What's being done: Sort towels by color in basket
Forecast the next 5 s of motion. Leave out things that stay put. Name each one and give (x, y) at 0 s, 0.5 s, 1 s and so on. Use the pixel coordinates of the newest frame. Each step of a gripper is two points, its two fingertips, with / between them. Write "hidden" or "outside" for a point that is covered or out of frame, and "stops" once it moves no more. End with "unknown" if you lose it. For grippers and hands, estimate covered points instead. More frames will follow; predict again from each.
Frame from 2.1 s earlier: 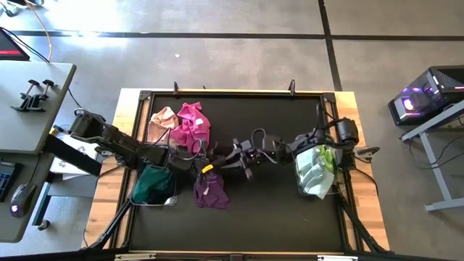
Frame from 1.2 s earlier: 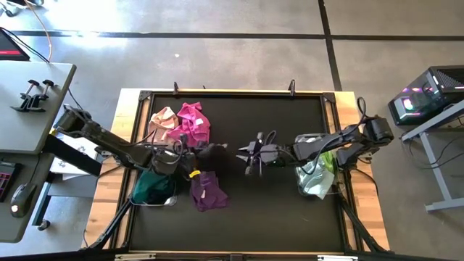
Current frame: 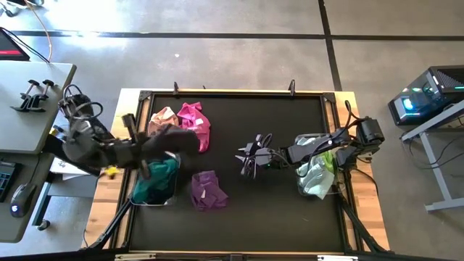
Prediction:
black towel: (173, 141) (156, 172) (145, 186) (142, 185) (154, 171) (158, 163) (160, 175) stops
left gripper: (155, 144)/(156, 147) (138, 161)/(138, 164) (133, 175)/(132, 178) (136, 179)/(135, 182) (141, 156)/(140, 160) (146, 155)/(146, 159) (150, 165)/(149, 169) (155, 158)/(148, 172) (153, 151)/(144, 165) (157, 161)/(148, 173) (162, 170)/(152, 180)

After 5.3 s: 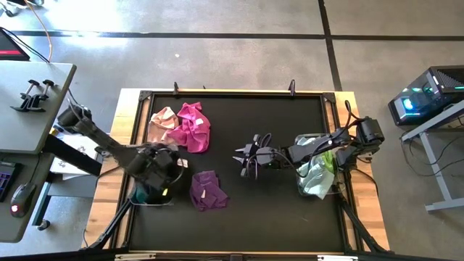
left gripper: (165, 176)/(154, 184) (168, 171)/(158, 181) (172, 166)/(162, 178) (168, 171)/(158, 181) (163, 173)/(156, 180) (164, 169)/(156, 177) (167, 163)/(159, 173) (170, 159)/(162, 169) (166, 158)/(159, 167) stops
right gripper: (235, 150)/(232, 157) (235, 150)/(232, 157) (235, 150)/(232, 157) (235, 150)/(232, 157) (235, 150)/(232, 157) (235, 150)/(232, 157) (235, 150)/(232, 157) (235, 150)/(232, 157) (234, 150)/(232, 157) (228, 148)/(226, 155) (215, 143)/(213, 150)

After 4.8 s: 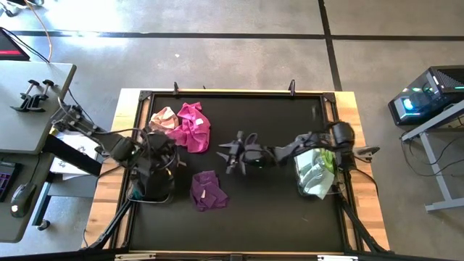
bright pink towel: (191, 129) (195, 128) (199, 128) (242, 131) (284, 130) (306, 133) (314, 151) (310, 165) (309, 172) stops
left gripper: (165, 159)/(158, 168) (165, 163)/(157, 172) (164, 168)/(157, 176) (162, 170)/(155, 178) stops
right gripper: (218, 145)/(216, 152) (211, 141)/(209, 146) (203, 136)/(202, 140) (243, 136)/(242, 139) (290, 129)/(290, 133) (320, 123)/(321, 127) (325, 135)/(327, 138) (313, 154)/(315, 156) (307, 164)/(311, 168) (300, 165)/(307, 171) (294, 166)/(301, 173)

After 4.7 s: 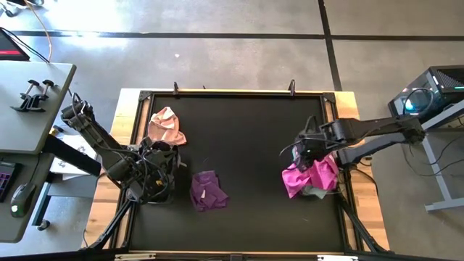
clear plastic basket with light towels: (316, 165) (316, 165) (316, 165) (316, 165) (316, 165) (316, 165) (316, 165) (316, 165) (312, 162) (311, 160) (308, 159)
right gripper: (297, 165)/(304, 171) (292, 167)/(299, 174) (288, 170)/(294, 177) (286, 177)/(291, 182) (292, 174)/(294, 178) (295, 173)/(297, 176) (302, 173)/(304, 176) (310, 173)/(312, 176) (306, 170)/(308, 173) (302, 163)/(304, 167) (302, 163)/(304, 167)

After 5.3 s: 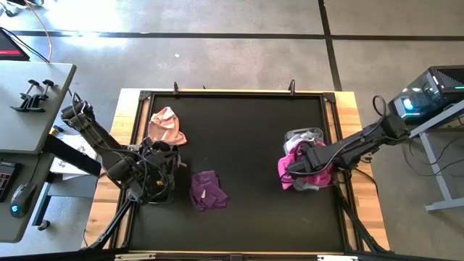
bright pink towel: (304, 165) (296, 161) stops
clear plastic basket with light towels: (307, 159) (296, 155) stops
left gripper: (161, 171)/(154, 179) (166, 171)/(159, 180) (186, 170)/(181, 182) (201, 166)/(197, 180) stops
right gripper: (303, 165)/(305, 169) (297, 160)/(299, 165) (288, 164)/(292, 171) (286, 167)/(291, 174) (290, 163)/(293, 168) (294, 161)/(297, 165) (295, 159)/(298, 163) (291, 156)/(293, 160) (286, 155)/(288, 161) (286, 155)/(289, 160) (288, 152)/(290, 157)

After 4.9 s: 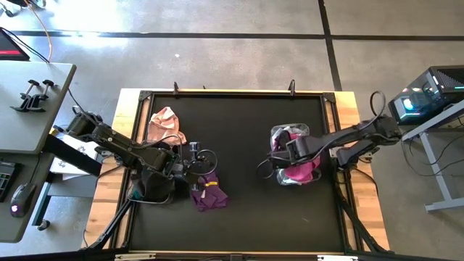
bright pink towel: (297, 158) (295, 158) (291, 157) (288, 154) (286, 154) (284, 154) (280, 152) (280, 151) (283, 151) stops
clear plastic basket with light towels: (294, 154) (294, 154) (294, 154) (291, 151) (291, 151) (288, 150) (285, 149) stops
left gripper: (201, 166)/(197, 180) (201, 166)/(197, 180) (201, 166)/(197, 180) (201, 166)/(197, 180) (202, 166)/(198, 180) (228, 157)/(225, 171) (245, 149)/(242, 163) (241, 151)/(238, 164) (238, 153)/(235, 166) (214, 159)/(210, 172) (185, 166)/(180, 178)
right gripper: (289, 154)/(291, 158) (287, 153)/(289, 159) (287, 159)/(289, 163) (286, 152)/(288, 157) (290, 154)/(292, 159) (287, 155)/(289, 159) (283, 153)/(285, 157) (278, 150)/(280, 157) (277, 148)/(279, 154) (258, 152)/(259, 157) (234, 159)/(234, 162)

